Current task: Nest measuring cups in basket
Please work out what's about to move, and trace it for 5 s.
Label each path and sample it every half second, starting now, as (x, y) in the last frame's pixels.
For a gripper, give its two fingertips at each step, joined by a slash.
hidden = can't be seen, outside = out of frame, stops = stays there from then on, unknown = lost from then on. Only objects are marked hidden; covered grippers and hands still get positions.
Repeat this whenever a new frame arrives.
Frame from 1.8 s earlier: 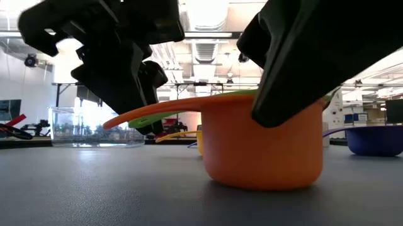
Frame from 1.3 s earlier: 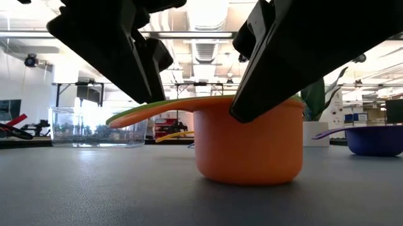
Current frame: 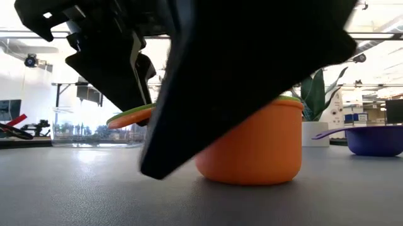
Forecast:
robot's left gripper: (150, 125)/(143, 123) (149, 127)/(142, 124) (148, 126)/(139, 122) (149, 126)/(141, 122) (146, 126)/(136, 121) (144, 116)/(134, 114) (147, 76)/(140, 70) (138, 49)/(130, 36) (141, 42)/(133, 31) (149, 37)/(142, 28) (156, 50)/(151, 42)
robot's right gripper: (146, 165)/(146, 164) (143, 137)/(143, 137) (146, 131)/(146, 130) (145, 125)/(145, 125) (144, 122)/(144, 122) (146, 121)/(146, 120) (121, 10)/(121, 10) outside outside outside outside

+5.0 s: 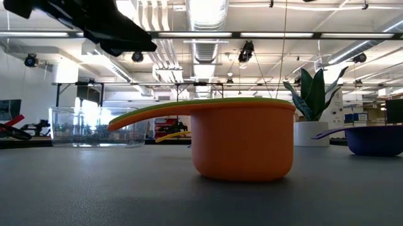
robot's left gripper: (156, 50)/(151, 42) (162, 58)/(159, 52) (172, 53)/(170, 45) (176, 48)/(175, 38) (176, 50)/(175, 39) (176, 50)/(175, 39) (176, 50)/(175, 39) (176, 50)/(175, 40) (176, 51)/(175, 41) stops
robot's right gripper: outside outside (299, 3)/(299, 3) (335, 56)/(331, 60) (341, 64)/(334, 71) (344, 68)/(338, 74) (344, 68)/(338, 74) (342, 68)/(336, 73) (344, 75)/(338, 78) (357, 90)/(349, 93) (389, 129)/(377, 125)

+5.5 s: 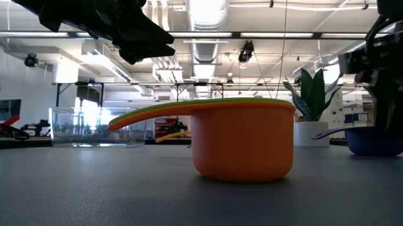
purple measuring cup: (372, 140) (366, 126) (300, 65) (235, 27) (221, 24) (219, 24) (219, 23) (218, 22) (200, 9) (197, 21) (205, 34)
robot's left gripper: (175, 53)/(173, 42) (164, 35)/(161, 22) (148, 30)/(144, 16) (144, 32)/(139, 17) stops
robot's right gripper: (394, 140)/(384, 135) (385, 131)/(385, 131) (306, 57)/(306, 57) (234, 12)/(234, 12) (229, 10)/(229, 10) (227, 6)/(227, 6) (227, 5)/(227, 5) (226, 5)/(226, 5) outside outside (207, 6)/(207, 6)

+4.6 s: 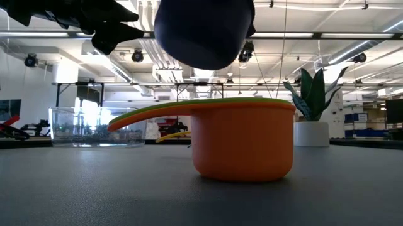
purple measuring cup: (198, 25) (207, 36) (216, 47) (223, 60) (224, 85) (226, 110) (226, 121) stops
robot's left gripper: (143, 35)/(138, 20) (144, 35)/(138, 20) (145, 37)/(140, 23) (144, 37)/(139, 23) (144, 38)/(139, 23) (145, 39)/(140, 25) (145, 41)/(141, 27) (146, 40)/(142, 26) (170, 38)/(165, 26) (184, 81)/(184, 74) (191, 96)/(191, 89)
robot's right gripper: outside (214, 12)/(214, 12) (239, 36)/(239, 37) (241, 51)/(240, 52) (249, 53)/(238, 62) (251, 50)/(242, 58) outside/(255, 3) outside (310, 7)/(301, 16) (312, 19)/(304, 27) (312, 20)/(304, 28)

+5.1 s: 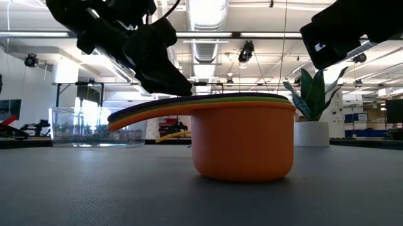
yellow measuring cup: (210, 142) (210, 142) (210, 142) (210, 142) (209, 142) (208, 142) (203, 141) (195, 139) (195, 117) (196, 64) (196, 11)
robot's left gripper: (191, 96)/(191, 89) (189, 100)/(189, 92) (188, 111)/(187, 105) (196, 128)/(197, 126) (196, 132)/(195, 131) (193, 133)/(192, 133) (192, 134)/(191, 136) (192, 143)/(189, 146) (188, 142)/(187, 144) (193, 104)/(193, 104) outside
robot's right gripper: (311, 21)/(303, 29) (309, 22)/(301, 30) (308, 22)/(301, 30) (310, 26)/(302, 33) (307, 32)/(300, 39) (307, 32)/(300, 39) (307, 33)/(300, 39) (307, 33)/(301, 40) (307, 34)/(301, 40) (308, 33)/(301, 40) (308, 29)/(301, 36)

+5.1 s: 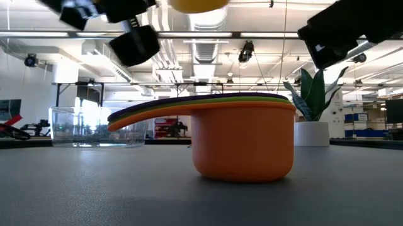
yellow measuring cup: (196, 1) (225, 24) (239, 49) (233, 76) (228, 100) (227, 110) (227, 114) stops
robot's left gripper: outside outside (190, 40)/(190, 40) (186, 76)/(185, 70) (181, 75)/(175, 40) (179, 53)/(170, 22) (182, 35)/(173, 12) (178, 9)/outside (175, 5)/outside (181, 11)/outside (181, 8)/outside
robot's right gripper: (307, 23)/(300, 30) (300, 4)/(294, 12) (304, 1)/(297, 9) (303, 1)/(296, 9) outside/(298, 8) outside outside outside outside/(296, 0) stops

